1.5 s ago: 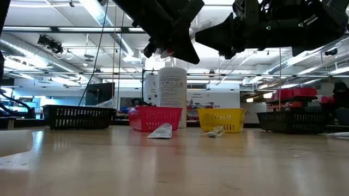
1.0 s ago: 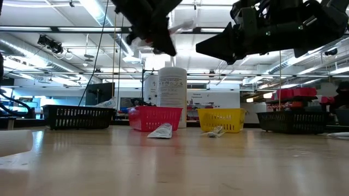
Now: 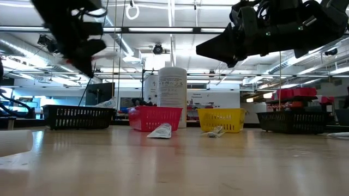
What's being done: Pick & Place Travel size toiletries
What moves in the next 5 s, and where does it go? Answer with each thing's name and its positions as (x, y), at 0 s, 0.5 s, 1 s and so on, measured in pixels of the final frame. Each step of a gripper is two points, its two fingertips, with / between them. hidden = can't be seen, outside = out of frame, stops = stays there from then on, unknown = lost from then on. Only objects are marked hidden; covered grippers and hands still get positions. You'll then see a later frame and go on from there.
plastic-wrapped red toothbrush kit: (90, 58) (88, 73) (86, 89) (88, 103) (92, 107) stops
robot's left gripper: (92, 76)/(92, 76) (94, 101)/(94, 101) (94, 107)/(95, 107) (93, 106)/(97, 106) (107, 82)/(113, 82) (139, 41)/(141, 34) (142, 53)/(145, 49) (153, 60)/(155, 55) (155, 55)/(158, 50) stops
robot's right gripper: (196, 49)/(196, 52) (196, 41)/(196, 44) (194, 38)/(195, 40) (194, 42)/(195, 44) (194, 38)/(194, 41) (197, 63)/(197, 66) (212, 80)/(211, 83) (215, 74)/(213, 78) (209, 79)/(208, 81) (205, 83)/(204, 84) (214, 89)/(208, 91)

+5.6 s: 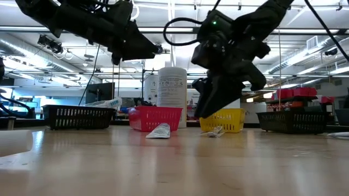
small clear toiletry packet: (214, 132) (214, 128) (214, 124) (214, 120) (208, 80) (202, 40) (200, 23) (197, 20) (194, 18) (191, 25) (184, 53)
robot's left gripper: (155, 56)/(158, 50) (154, 58)/(157, 52) (154, 58)/(157, 52) (154, 58)/(157, 52) (160, 42)/(161, 35) (180, 37)/(180, 29) (202, 36)/(203, 26) (202, 32)/(204, 20) (202, 29)/(204, 21) (201, 34)/(203, 30) (181, 79)/(185, 77)
robot's right gripper: (204, 117)/(197, 117) (223, 132)/(213, 129) (227, 140)/(218, 138) (207, 121)/(205, 122) (190, 1)/(189, 4) (187, 5)/(186, 8) (193, 13)/(193, 16) (192, 4)/(191, 7) (187, 7)/(187, 10) (187, 13)/(187, 17) (196, 54)/(198, 57)

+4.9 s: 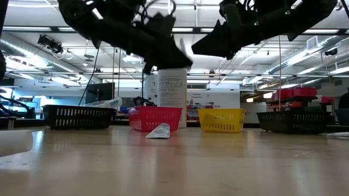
white travel-size tube: (160, 131) (160, 131) (160, 131) (160, 131) (160, 131) (162, 131) (167, 132) (178, 131) stops
robot's left gripper: (189, 66)/(192, 63) (152, 110)/(156, 110) (150, 113)/(156, 112) (174, 90)/(180, 87) (183, 80)/(188, 70) (149, 113)/(158, 106) (155, 135)/(165, 129) (169, 125)/(182, 120) (185, 108)/(199, 101) (172, 118)/(187, 111) (171, 118)/(187, 111)
robot's right gripper: (192, 48)/(193, 52) (201, 65)/(203, 68) (201, 65)/(203, 68) (201, 60)/(201, 65) stops

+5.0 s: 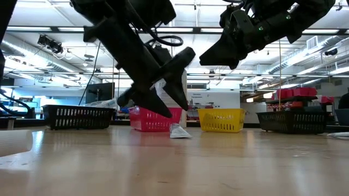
white travel-size tube: (178, 131) (166, 131) (171, 129) (188, 116) (200, 80) (199, 68) (195, 64) (194, 63) (194, 63) (202, 77) (210, 88)
robot's left gripper: (171, 118)/(187, 111) (173, 134)/(188, 131) (177, 133)/(184, 132) (200, 118)/(206, 116) (213, 83)/(218, 80) (203, 68)/(206, 65) (206, 64)/(209, 61) (205, 64)/(208, 61) (205, 63)/(208, 61) (200, 66)/(207, 63) (197, 69)/(206, 66)
robot's right gripper: (200, 59)/(200, 63) (200, 59)/(200, 63) (200, 60)/(200, 64) (215, 78)/(212, 80) (209, 64)/(206, 68) (215, 49)/(210, 54) (213, 51)/(208, 56) (214, 56)/(211, 60) (213, 55)/(211, 58) (213, 63)/(211, 65) (219, 83)/(220, 84)

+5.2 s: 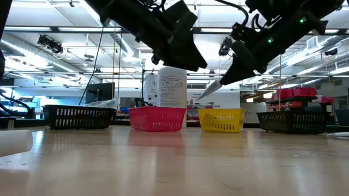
white travel-size tube: (211, 89) (227, 102) (227, 108) (222, 116) stops
robot's left gripper: (197, 69)/(206, 66) (195, 72)/(203, 70) (194, 74)/(202, 71) (194, 74)/(203, 71) (194, 74)/(203, 71) (200, 73)/(207, 66) (174, 77)/(180, 67) (142, 61)/(144, 42) (27, 48)/outside (6, 106)/outside (56, 113)/(21, 114)
robot's right gripper: (221, 83)/(223, 83) (239, 94)/(242, 94) (234, 103)/(237, 103) (229, 106)/(235, 107) (202, 77)/(205, 83) (207, 57)/(205, 67) (247, 34)/(238, 51) (292, 52)/(277, 71) (309, 45)/(290, 68) (296, 44)/(278, 64) outside/(274, 15)

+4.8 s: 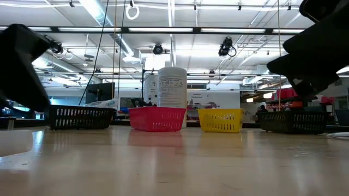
plastic-wrapped blue toothbrush kit: hidden hidden hidden hidden hidden hidden (313, 109) (248, 72) (216, 58) (212, 58) (211, 59)
robot's left gripper: (44, 108)/outside (59, 114)/(24, 115) (71, 112)/(45, 114) (116, 102)/(107, 101) (143, 89)/(140, 82) (143, 89)/(139, 82) (168, 93)/(170, 93) (201, 85)/(211, 79) (213, 67)/(224, 60) (214, 65)/(222, 61) (214, 69)/(216, 68)
robot's right gripper: (287, 46)/(271, 65) (348, 9)/(318, 29) outside outside outside outside (348, 113)/(348, 113) (236, 57)/(236, 57) (203, 33)/(203, 33) (202, 35)/(202, 35) (205, 43)/(205, 43)

